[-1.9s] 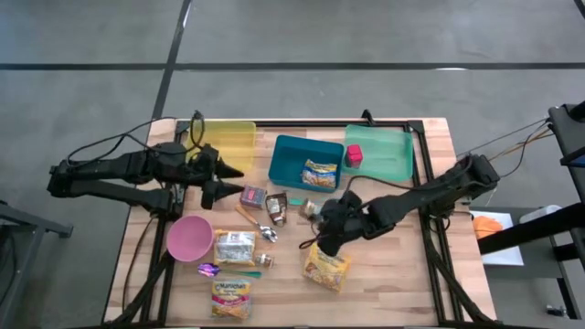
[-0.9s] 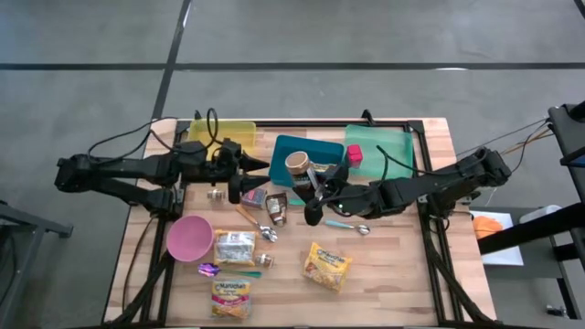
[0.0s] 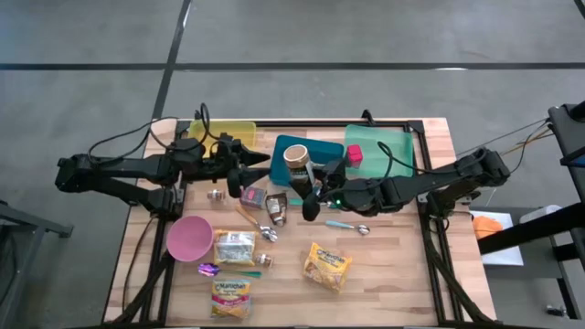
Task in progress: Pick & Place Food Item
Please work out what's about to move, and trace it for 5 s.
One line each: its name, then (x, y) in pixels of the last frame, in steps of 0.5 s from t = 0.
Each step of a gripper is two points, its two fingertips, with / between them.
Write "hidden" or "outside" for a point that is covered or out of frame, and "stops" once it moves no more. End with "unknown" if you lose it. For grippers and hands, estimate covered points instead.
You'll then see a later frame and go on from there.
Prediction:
spice jar with tan lid: (299, 164) (299, 156) (286, 158) (278, 162) (270, 166) (261, 170) (259, 175) (256, 180) (253, 186) (260, 192) (266, 199)
robot's left gripper: (270, 157)/(272, 171) (270, 154)/(272, 169) (273, 159)/(272, 178) (273, 158)/(272, 180) (273, 161)/(268, 183) (273, 163)/(268, 182) (272, 165)/(267, 184) (268, 164)/(262, 183) (260, 183)/(255, 199) (262, 200)/(257, 215) (272, 203)/(268, 218)
robot's right gripper: (290, 180)/(301, 168) (289, 172)/(300, 161) (276, 175)/(285, 164) (261, 185)/(268, 171) (255, 190)/(261, 175) (253, 191)/(259, 176) (252, 196)/(259, 174) (254, 196)/(262, 175) (271, 201)/(279, 180) (281, 205)/(284, 186) (284, 203)/(286, 182)

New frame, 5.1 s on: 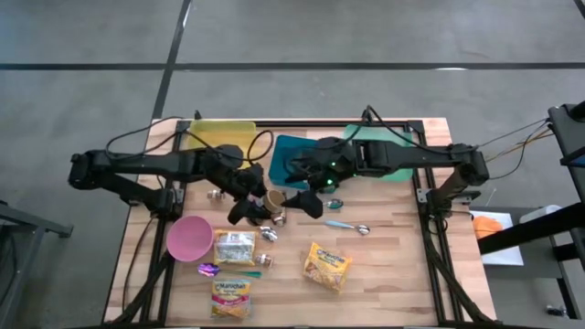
robot's right gripper: (283, 205)/(285, 183) (279, 210)/(280, 189) (273, 214)/(274, 192) (277, 217)/(277, 196) (276, 215)/(277, 196) (276, 214)/(276, 197) (275, 218)/(274, 197) (276, 217)/(275, 200) (277, 217)/(276, 202) (276, 218)/(275, 199) (273, 216)/(272, 195)

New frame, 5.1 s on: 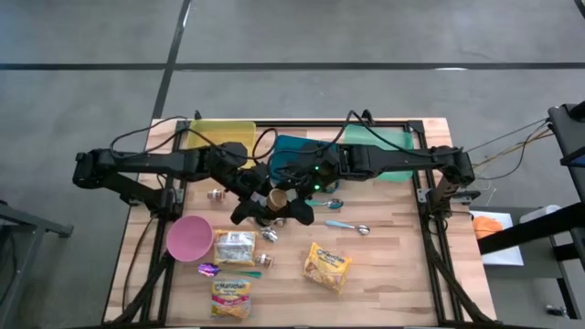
spice jar with tan lid: (271, 198) (271, 198) (271, 198) (272, 198) (288, 189) (315, 170) (360, 137) (366, 132) (362, 134) (357, 135) (356, 135)
robot's left gripper: (281, 203)/(275, 218) (282, 203)/(276, 218) (282, 203)/(276, 218) (282, 201)/(275, 220) (273, 188)/(267, 205) (254, 161)/(255, 177) (249, 154)/(254, 168) (247, 148)/(253, 161) stops
robot's right gripper: (273, 216)/(272, 194) (273, 215)/(273, 193) (273, 211)/(273, 196) (274, 212)/(274, 196) (283, 203)/(289, 190) (313, 164)/(323, 153) (354, 130)/(366, 123) (368, 134)/(381, 130) (361, 133)/(375, 131) (351, 128)/(364, 125) (346, 133)/(359, 129)

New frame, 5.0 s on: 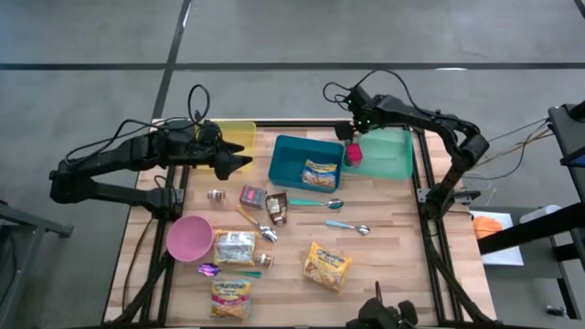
spoon with light blue handle: (347, 227) (347, 227) (347, 227) (347, 227) (347, 227) (347, 227) (347, 227) (347, 227) (347, 226) (343, 220) (330, 204)
robot's left gripper: (244, 148)/(252, 159) (244, 148)/(252, 159) (244, 149)/(252, 160) (247, 154)/(256, 165) (249, 155)/(257, 170) (252, 160)/(259, 174) (252, 162)/(259, 176) (253, 163)/(259, 177) (253, 163)/(259, 177) (252, 168)/(260, 174) (266, 172)/(275, 168)
robot's right gripper: (346, 133)/(359, 129) (342, 135)/(359, 130) (348, 132)/(364, 122) (350, 188)/(357, 167) (360, 223)/(364, 201) (351, 236)/(352, 214) (349, 237)/(349, 223) (349, 234)/(350, 227) (349, 231)/(349, 230) (345, 224)/(345, 224) (321, 199)/(321, 199)

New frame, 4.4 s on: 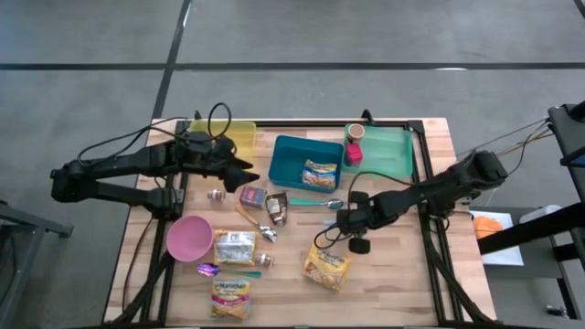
spoon with light blue handle: (346, 223) (333, 207) (320, 191) (311, 181) (308, 180) (306, 179) (304, 179) (304, 178) (302, 177) (263, 157) hidden
robot's left gripper: (253, 167)/(260, 177) (259, 168)/(268, 165) (283, 178)/(291, 173) (286, 179)/(293, 176) (290, 178)/(294, 177) (291, 179)/(293, 178) (292, 179)/(294, 178) (292, 179)/(293, 179) (291, 178)/(292, 178) (260, 155)/(261, 155) (216, 148)/(218, 148)
robot's right gripper: (347, 226)/(347, 226) (327, 205)/(327, 204) (316, 191)/(316, 191) (310, 186)/(310, 186) (304, 185)/(304, 184) (304, 185)/(304, 185) (304, 184)/(304, 184) (305, 184)/(305, 182) (305, 187)/(306, 180) (309, 184)/(315, 168) (314, 181)/(320, 164)

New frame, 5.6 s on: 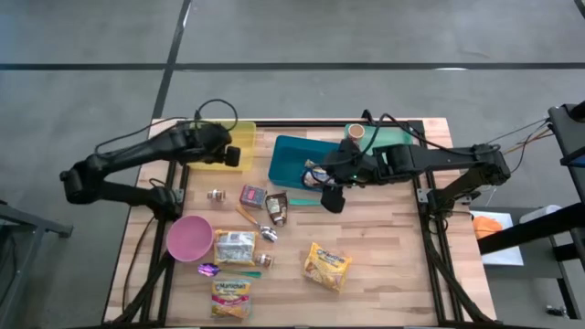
spoon with light blue handle: hidden hidden hidden hidden (217, 151) (220, 160) (224, 170) (225, 174) stops
yellow plastic bin: (221, 145) (220, 145) (220, 145) (220, 145) (219, 146) (219, 152) (219, 158) stops
robot's left gripper: (219, 152)/(222, 152) (211, 148)/(213, 148) (212, 152)/(214, 153) (217, 150)/(219, 151) (224, 150)/(226, 152) (228, 157)/(230, 158) (231, 161)/(235, 164) (231, 166)/(236, 169) (234, 169)/(238, 172) (235, 172)/(239, 176) (236, 174)/(240, 179)
robot's right gripper: (315, 185)/(321, 168) (318, 188)/(324, 171) (318, 188)/(324, 171) (318, 190)/(324, 174) (319, 192)/(324, 176) stops

